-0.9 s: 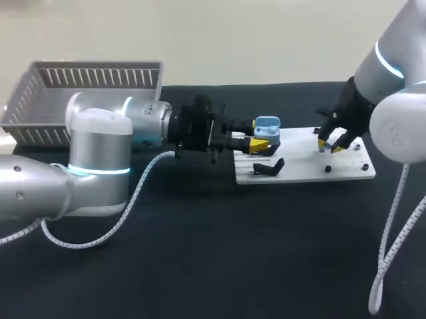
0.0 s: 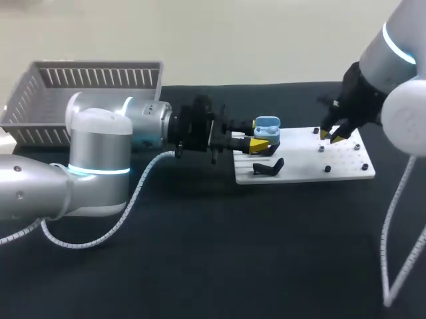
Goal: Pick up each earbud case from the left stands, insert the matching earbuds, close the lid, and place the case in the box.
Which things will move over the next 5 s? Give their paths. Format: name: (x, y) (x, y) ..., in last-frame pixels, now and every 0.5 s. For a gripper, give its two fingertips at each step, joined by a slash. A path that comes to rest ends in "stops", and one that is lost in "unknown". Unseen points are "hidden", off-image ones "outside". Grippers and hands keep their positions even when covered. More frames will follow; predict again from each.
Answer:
light blue earbud: (328, 136) (331, 126) (335, 123) (299, 123) (269, 124) (264, 124) (262, 125) (263, 126) stops
robot's right gripper: (324, 138)/(331, 141) (327, 129)/(336, 131) (331, 124)/(339, 126) (297, 111)/(306, 111) (262, 126)/(270, 124) (259, 125)/(267, 122) (256, 126)/(264, 123) (259, 128)/(267, 125) stops

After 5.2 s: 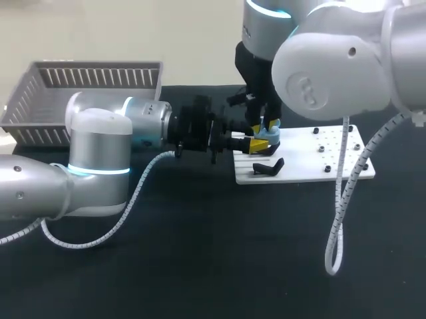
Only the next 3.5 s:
light blue earbud case: (267, 132) (267, 132) (267, 132) (267, 132) (267, 133) (267, 134) (266, 134) (256, 127)
robot's left gripper: (269, 133)/(268, 144) (269, 133)/(268, 144) (269, 133)/(268, 144) (269, 133)/(268, 144) (269, 133)/(268, 144) (269, 133)/(268, 144) (269, 133)/(268, 144) (254, 124)/(254, 135)
robot's right gripper: (258, 131)/(266, 128) (249, 124)/(273, 119) (258, 103)/(303, 102) (271, 104)/(315, 106) (275, 116)/(317, 116) (275, 113)/(319, 113) (289, 97)/(334, 96) (301, 105)/(346, 105)

